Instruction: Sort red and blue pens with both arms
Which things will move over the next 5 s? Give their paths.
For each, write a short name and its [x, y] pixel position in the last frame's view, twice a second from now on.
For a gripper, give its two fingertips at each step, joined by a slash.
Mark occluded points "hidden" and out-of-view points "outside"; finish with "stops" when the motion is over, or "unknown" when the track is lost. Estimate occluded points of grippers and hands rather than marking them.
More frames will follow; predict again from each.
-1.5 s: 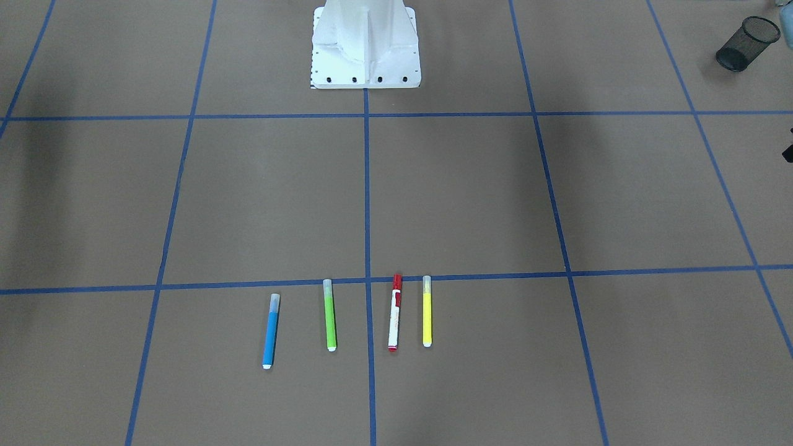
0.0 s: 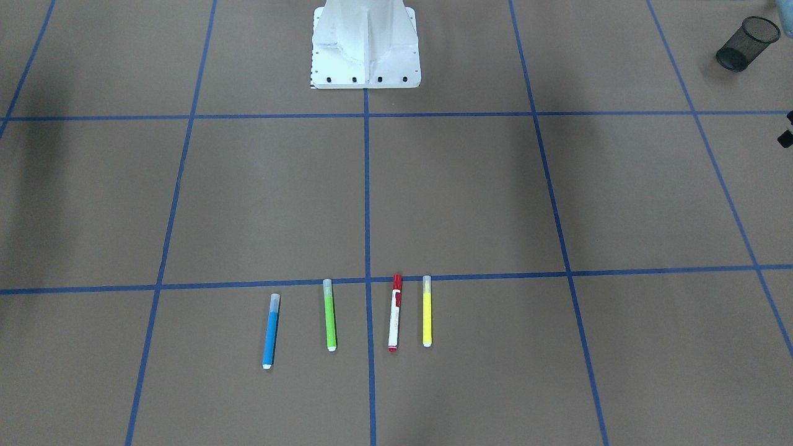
robot's left gripper: outside/[774, 142] outside/[765, 140] [733, 180]/[687, 172] [628, 210]/[581, 199] [541, 229]/[493, 219] [456, 279]/[410, 269] [422, 320]/[383, 308] [414, 335]/[379, 324] [408, 340]/[375, 331] stops

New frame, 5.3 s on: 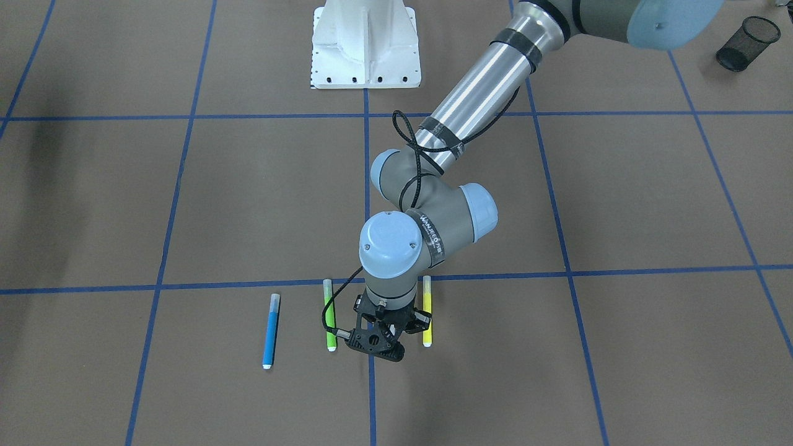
red and white pen: [395, 312] [408, 296] [420, 279] [459, 262] [566, 242] [673, 222] hidden hidden hidden hidden [792, 36]
robot's left gripper: [395, 338]/[385, 335] [384, 337]/[376, 335] [396, 315]/[387, 314] [469, 272]/[461, 271] [591, 225]/[582, 225] [686, 232]/[678, 232] [769, 207]/[761, 206] outside outside outside outside
robot's right gripper: outside outside outside [35, 194]/outside [78, 201]/[31, 208] [85, 203]/[37, 209] stops

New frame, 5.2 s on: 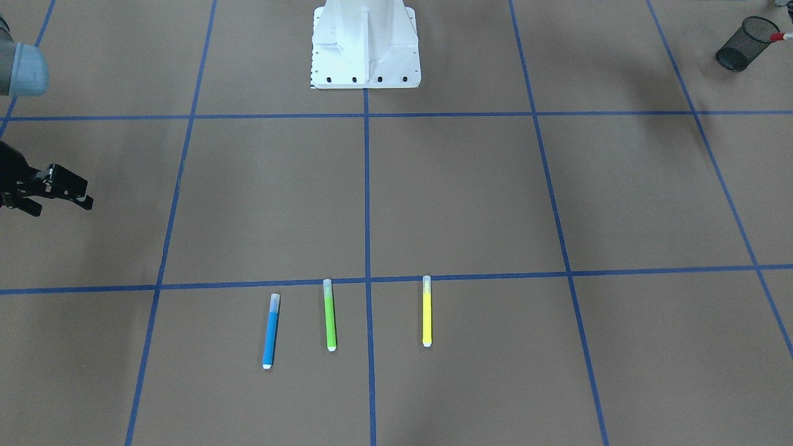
red and white pen: [792, 36] [785, 34] [780, 33] [780, 31] [780, 30] [775, 30] [764, 36] [754, 40] stops
robot's left gripper: outside outside [787, 37]/[783, 36] outside [792, 30]/[787, 31] [792, 28]/[788, 29] [788, 26]/[784, 28] [789, 26]/[777, 30] outside/[776, 28] outside outside
robot's right gripper: [90, 205]/[42, 211] [90, 205]/[42, 211] [90, 205]/[42, 211] [91, 205]/[43, 211] [92, 204]/[44, 209] [99, 203]/[52, 207] [100, 206]/[54, 209] [100, 206]/[54, 210] [101, 206]/[54, 210] [103, 206]/[57, 210] [121, 210]/[73, 216]

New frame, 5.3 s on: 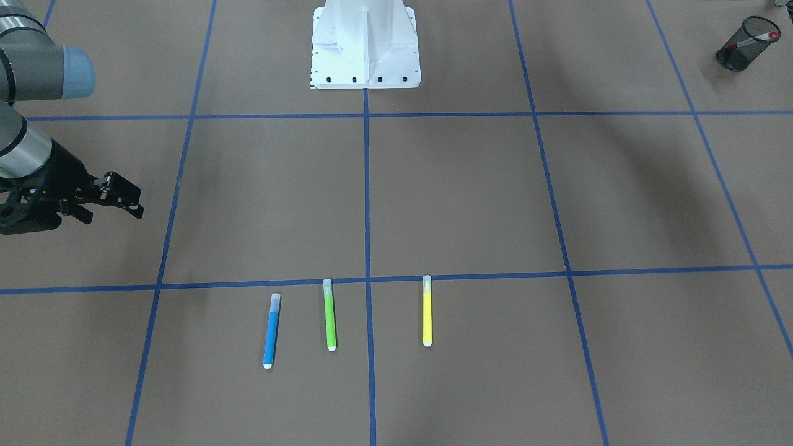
blue pen: [271, 331] [271, 331] [271, 331] [271, 331] [271, 331] [271, 331] [270, 332] [269, 333] [230, 329] [132, 318] [35, 308]
robot's left gripper: outside outside outside/[785, 191] outside/[757, 197] outside/[757, 197] outside/[758, 196] outside/[760, 195] stops
robot's right gripper: [152, 217]/[105, 222] [217, 261]/[170, 262] [265, 307]/[216, 306] [285, 334]/[240, 332] [286, 343]/[252, 341] [284, 345]/[257, 343] [279, 345]/[262, 343] [276, 344]/[264, 343] [253, 355]/[244, 354] [146, 343]/[136, 342] [39, 326]/[30, 325]

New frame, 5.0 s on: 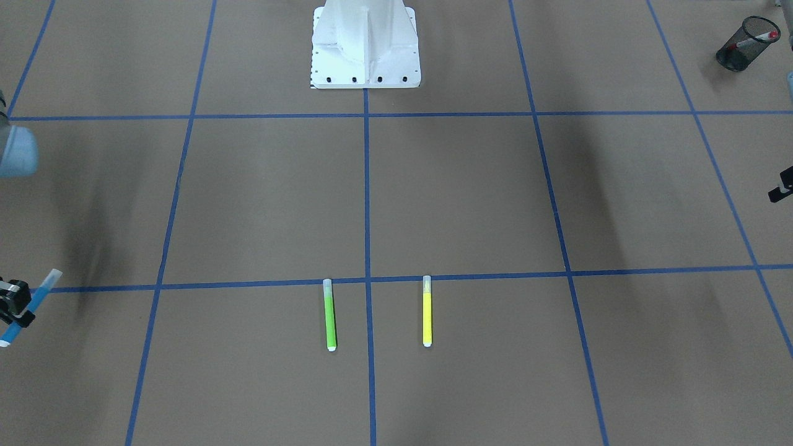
robot's right gripper: [34, 325]/[25, 324] outside outside outside outside outside outside outside outside outside outside

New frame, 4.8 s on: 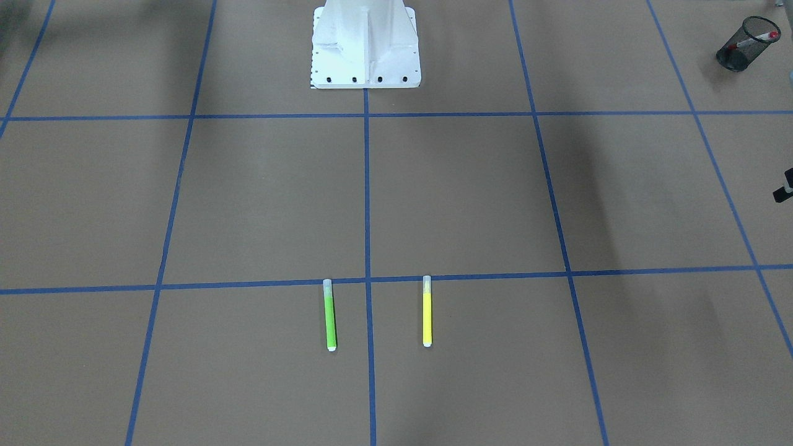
robot's left gripper: outside/[769, 196] outside/[769, 196] outside/[769, 196] outside/[770, 197] outside/[781, 204] outside/[781, 203] outside outside stops

